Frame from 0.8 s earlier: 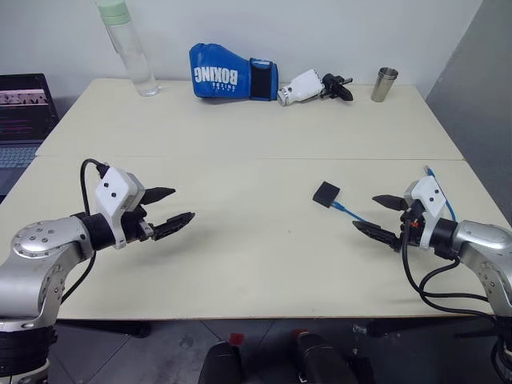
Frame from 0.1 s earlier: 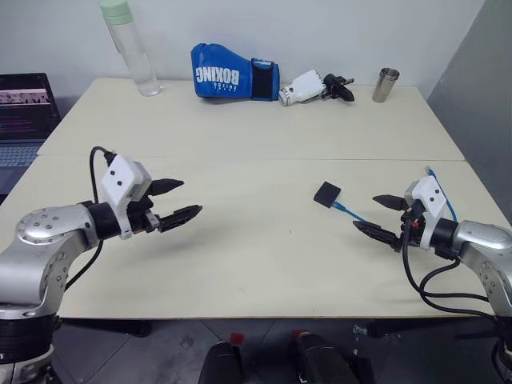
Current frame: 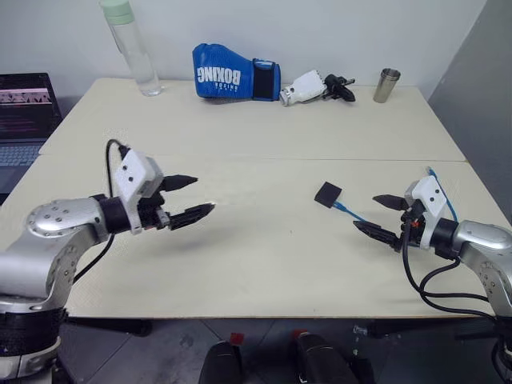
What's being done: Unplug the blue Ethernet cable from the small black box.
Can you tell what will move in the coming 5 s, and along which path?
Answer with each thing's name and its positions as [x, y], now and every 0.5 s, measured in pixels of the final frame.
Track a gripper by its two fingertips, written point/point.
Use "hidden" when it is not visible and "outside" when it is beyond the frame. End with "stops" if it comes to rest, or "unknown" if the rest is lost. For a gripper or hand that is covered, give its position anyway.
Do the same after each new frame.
small black box: [326, 194] [326, 194] [326, 194] [326, 194] [304, 202] [271, 190] [255, 187] [252, 187] [251, 185] [255, 191] [259, 196]
blue Ethernet cable: [408, 218] [408, 218] [408, 218] [408, 218] [394, 213] [366, 202] [353, 198] [351, 197] [350, 197] [350, 203] [351, 209]
left gripper: [198, 179]/[215, 205] [247, 190]/[255, 221] [250, 194]/[256, 225] [250, 195]/[256, 226] [242, 196]/[250, 222] [248, 190]/[257, 206] [250, 188]/[260, 200] [253, 187]/[262, 196] [255, 186]/[262, 193] [258, 191]/[263, 199] [261, 196]/[265, 206]
right gripper: [372, 198]/[353, 222] [365, 194]/[345, 214] [350, 198]/[335, 214] [340, 204]/[337, 210] [322, 208]/[321, 213] [292, 193]/[293, 199] [278, 188]/[280, 194] [275, 186]/[277, 193] [274, 183]/[275, 194] [284, 185]/[283, 206] [280, 191]/[276, 213]

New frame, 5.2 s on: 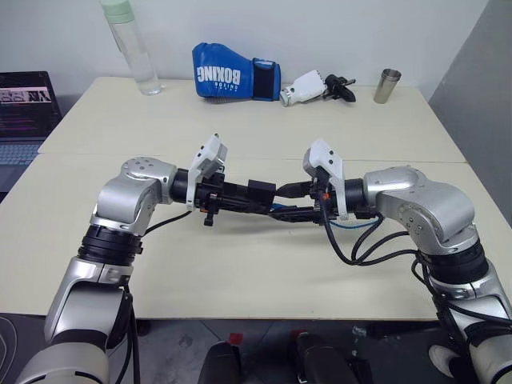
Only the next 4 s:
small black box: [261, 197] [259, 198] [258, 199] [258, 200] [245, 192] [237, 191] [200, 175] [188, 175] [184, 177]
blue Ethernet cable: [352, 210] [351, 210] [350, 211] [350, 211] [377, 216] [395, 214] stops
left gripper: [262, 198]/[266, 208] [261, 199]/[264, 210] [260, 200]/[262, 211] [259, 201]/[262, 211] [248, 193]/[251, 202] [240, 191]/[244, 199] [199, 172]/[207, 180] [172, 172]/[189, 181] [149, 174]/[178, 184]
right gripper: [273, 193]/[267, 214] [271, 198]/[266, 218] [271, 203]/[268, 214] [270, 206]/[269, 212] [313, 211]/[310, 218] [321, 205]/[313, 223] [265, 180]/[256, 207] [267, 177]/[256, 205] [285, 178]/[273, 206]

